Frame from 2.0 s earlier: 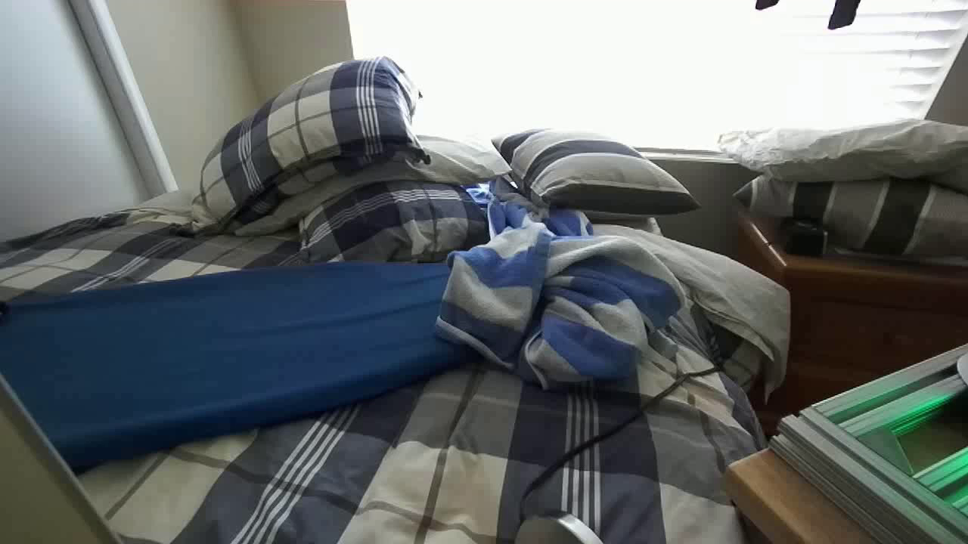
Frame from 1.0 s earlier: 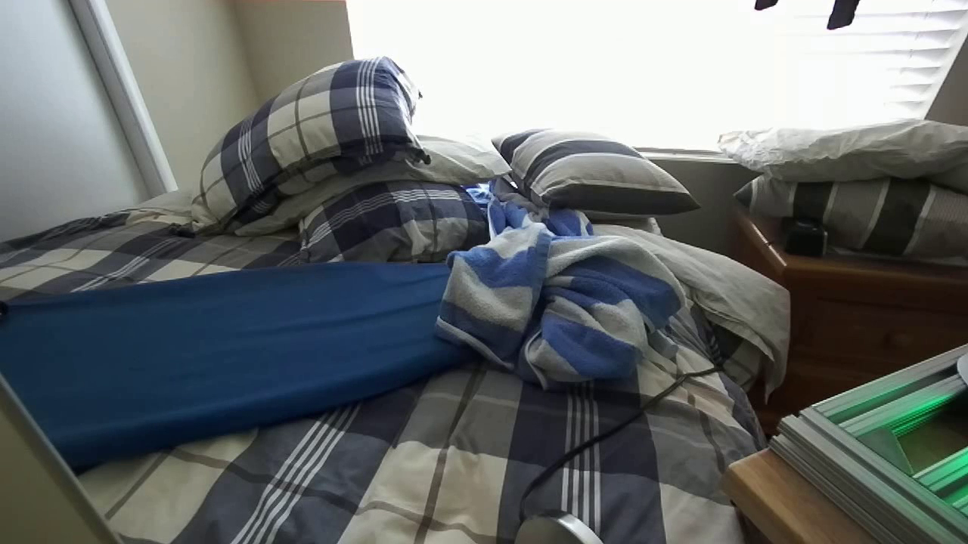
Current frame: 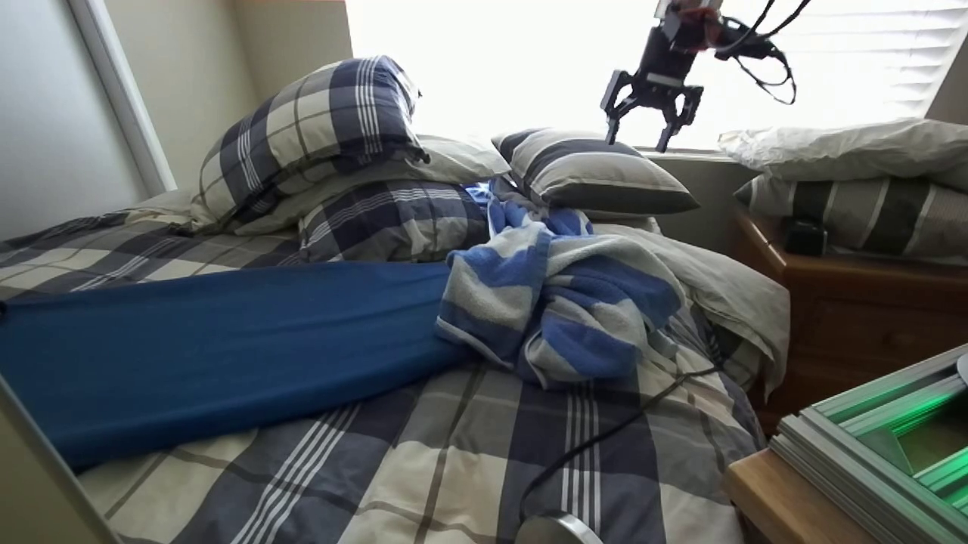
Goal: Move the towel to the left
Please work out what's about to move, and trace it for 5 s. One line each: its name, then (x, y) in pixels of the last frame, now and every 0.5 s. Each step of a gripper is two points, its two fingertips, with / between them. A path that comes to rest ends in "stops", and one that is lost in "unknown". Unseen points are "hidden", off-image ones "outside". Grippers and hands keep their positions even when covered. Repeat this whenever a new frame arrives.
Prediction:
gripper: (659, 152)/(612, 146) (608, 194)/(570, 190) (602, 194)/(564, 190) (605, 200)/(567, 196) (591, 219)/(556, 217) (574, 232)/(545, 232) (563, 234)/(552, 234) (575, 230)/(570, 231) (586, 236)/(580, 237) (582, 220)/(575, 221) (524, 158)/(517, 157)

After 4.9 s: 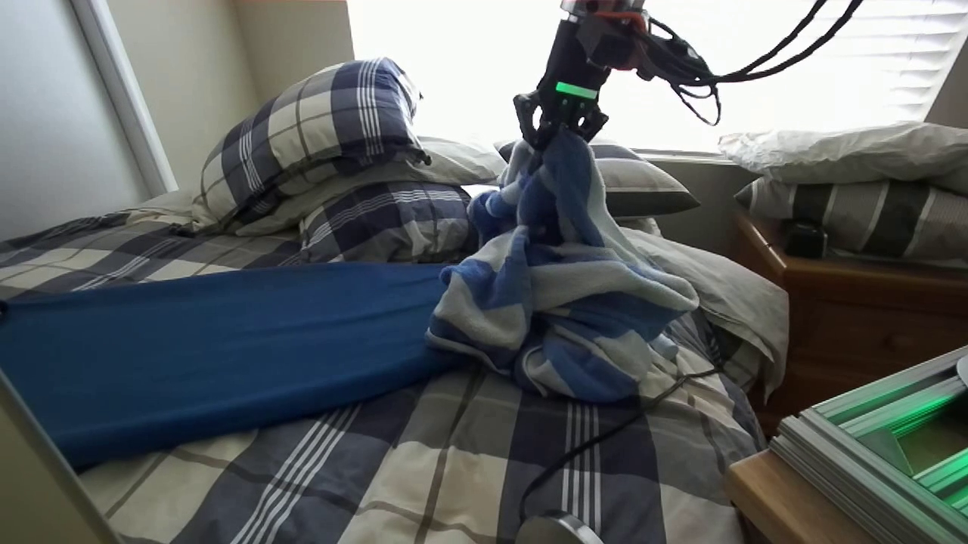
blue and white striped towel: (560, 287) (546, 268) (541, 261) (523, 251) (496, 212) (548, 258) (550, 291) (528, 297) (510, 307) stops
gripper: (540, 175)/(533, 175) (481, 114)/(473, 113) (474, 109)/(466, 107) (419, 101)/(410, 98) outside (562, 90)/(554, 90) (577, 178)/(570, 180) (499, 183)/(494, 185) (431, 229)/(426, 232) (419, 221)/(393, 230) (485, 134)/(434, 149)

